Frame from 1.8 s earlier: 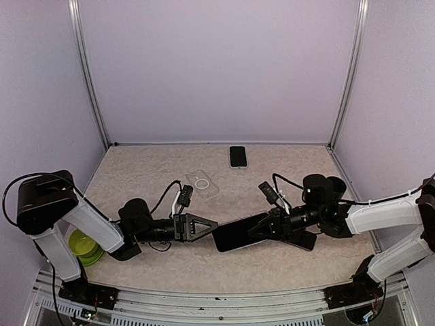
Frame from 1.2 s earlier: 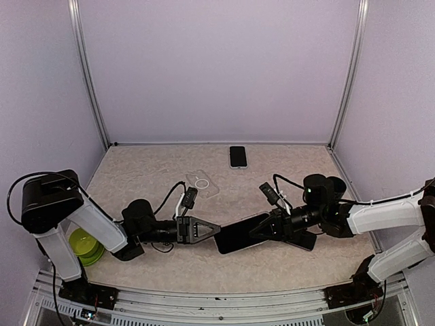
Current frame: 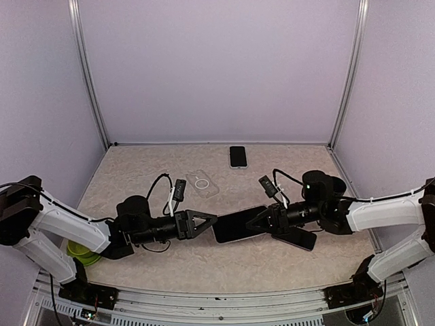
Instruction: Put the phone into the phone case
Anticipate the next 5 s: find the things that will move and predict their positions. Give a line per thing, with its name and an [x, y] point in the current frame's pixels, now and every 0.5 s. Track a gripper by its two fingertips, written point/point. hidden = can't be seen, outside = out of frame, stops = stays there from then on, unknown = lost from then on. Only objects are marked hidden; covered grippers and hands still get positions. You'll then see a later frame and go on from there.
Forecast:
black phone in clear case: [241, 224] [243, 217] [244, 214] [245, 215] [245, 219] [244, 228] [242, 238] [241, 247] [241, 247] [241, 247] [230, 235]
robot's left gripper: [211, 219]/[217, 219] [219, 228]/[221, 228] [222, 230]/[223, 230] [223, 232]/[223, 232] [215, 222]/[219, 223] [215, 219]/[222, 224] [222, 224]/[228, 232] [228, 239]/[232, 246] [231, 248]/[231, 249] [232, 246]/[232, 247] [220, 238]/[221, 239]
robot's right gripper: [247, 226]/[247, 225] [250, 219]/[250, 218] [250, 215]/[250, 214] [250, 217]/[250, 216] [251, 220]/[250, 219] [250, 229]/[249, 228] [249, 240]/[249, 239] [247, 248]/[246, 247] [247, 251]/[247, 250] [246, 250]/[244, 244] [248, 236]/[248, 225]

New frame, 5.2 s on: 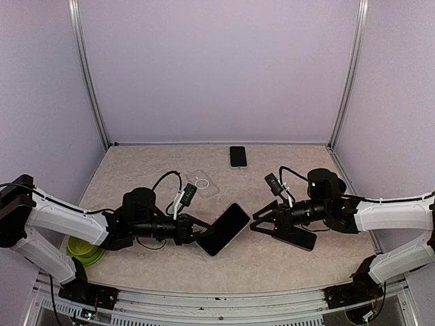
black phone in clear case: [224, 229] [219, 218] [221, 211] [225, 210] [228, 209] [229, 209] [232, 205] [241, 194] [243, 189] [242, 186] [240, 179]
robot's left gripper: [212, 229]/[213, 229] [204, 215]/[204, 215] [210, 215]/[211, 215] [214, 218]/[214, 217] [219, 215]/[220, 214] [221, 214]/[222, 214] [216, 214]/[220, 212] [180, 223]/[186, 220] [159, 211]/[160, 208] [152, 209]/[154, 206] [152, 212]/[156, 208]
robot's right gripper: [251, 226]/[254, 217] [254, 215]/[258, 212] [247, 214]/[252, 214] [242, 210]/[246, 210] [234, 213]/[236, 214] [234, 210]/[235, 211] [234, 211]/[234, 211] [247, 194]/[248, 195] [250, 183]/[251, 184] [246, 185]/[247, 186] [245, 177]/[246, 178]

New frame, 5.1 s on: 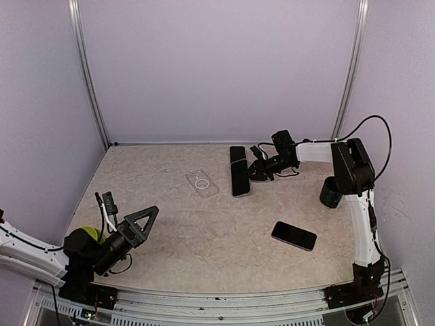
bare black phone: [294, 236] [294, 236] [294, 236] [294, 236] [294, 236] [294, 236] [294, 236] [294, 236] [294, 236] [281, 233] [254, 233]
robot's left gripper: [153, 213]/[157, 208] [154, 214]/[159, 210] [155, 216]/[160, 211] [155, 216]/[160, 212] [156, 217]/[162, 212] [154, 216]/[160, 213] [155, 220]/[165, 219] [159, 215]/[171, 214] [160, 216]/[174, 215] [157, 214]/[173, 212] [153, 214]/[168, 209]
robot's right gripper: [245, 177]/[246, 178] [245, 177]/[247, 179] [246, 178]/[250, 181] [247, 179]/[252, 182] [248, 181]/[254, 183] [258, 181]/[270, 183] [275, 209]/[292, 207] [294, 226]/[317, 228] [301, 234]/[324, 239] [289, 235]/[311, 239] [258, 227]/[281, 227]

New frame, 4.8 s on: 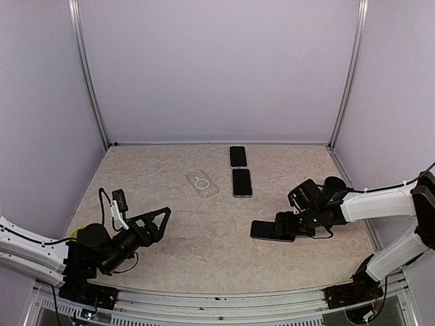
bare black phone: [273, 231] [227, 236] [206, 240] stops
clear phone case with white ring: [203, 183] [203, 183] [203, 183] [203, 183] [203, 183] [202, 183] [200, 182] [214, 188] [252, 213] [264, 224] [266, 225]
robot's left gripper: [154, 214]/[169, 210] [147, 213]/[161, 206] [144, 214]/[156, 207] [145, 216]/[158, 209] [145, 217]/[156, 210] [146, 219]/[159, 213] [146, 219]/[159, 212] [144, 218]/[155, 210] [145, 220]/[160, 215] stops
robot's right gripper: [272, 229]/[295, 231] [217, 235]/[240, 230] [213, 209]/[237, 207] [208, 183]/[226, 183] [213, 185]/[226, 185] [214, 187]/[221, 186] [214, 187]/[214, 187] [231, 187]/[231, 187] [271, 215]/[271, 215] [280, 226]/[281, 226] [280, 229]/[291, 223]

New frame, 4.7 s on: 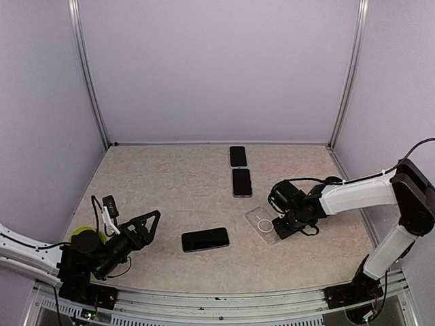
clear phone case with white ring: [266, 225] [266, 225] [266, 225] [266, 225] [266, 225] [270, 224] [274, 242] stops
robot's right gripper: [282, 229]/[283, 228] [280, 230]/[293, 223] [253, 225]/[263, 217] [239, 225]/[247, 218] [243, 221]/[251, 214] [249, 222]/[249, 222] [253, 246]/[253, 246] [254, 254]/[256, 245] [242, 254]/[247, 232] [228, 253]/[229, 231] [223, 246]/[224, 226]

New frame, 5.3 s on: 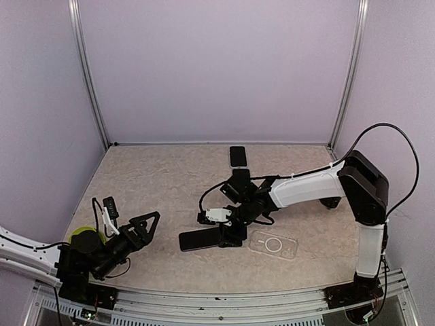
bare black phone: [203, 239] [202, 238] [202, 238] [202, 238] [204, 240] [203, 237] [206, 236] [210, 236] [211, 238] [207, 241] [205, 243]
robot's left gripper: [146, 221]/[158, 214] [146, 222]/[159, 215] [146, 222]/[159, 215] [147, 224]/[161, 217] [147, 224]/[160, 216] [147, 224]/[160, 216] [148, 225]/[163, 215] [152, 222]/[167, 212] [161, 226]/[178, 218] stops
robot's right gripper: [220, 247]/[221, 227] [218, 245]/[219, 220] [216, 247]/[217, 224] [214, 246]/[215, 225] [217, 248]/[218, 231] [212, 248]/[220, 231] [215, 246]/[227, 230] [221, 249]/[233, 233] [218, 248]/[230, 231] [213, 256]/[223, 239] [214, 261]/[224, 237]

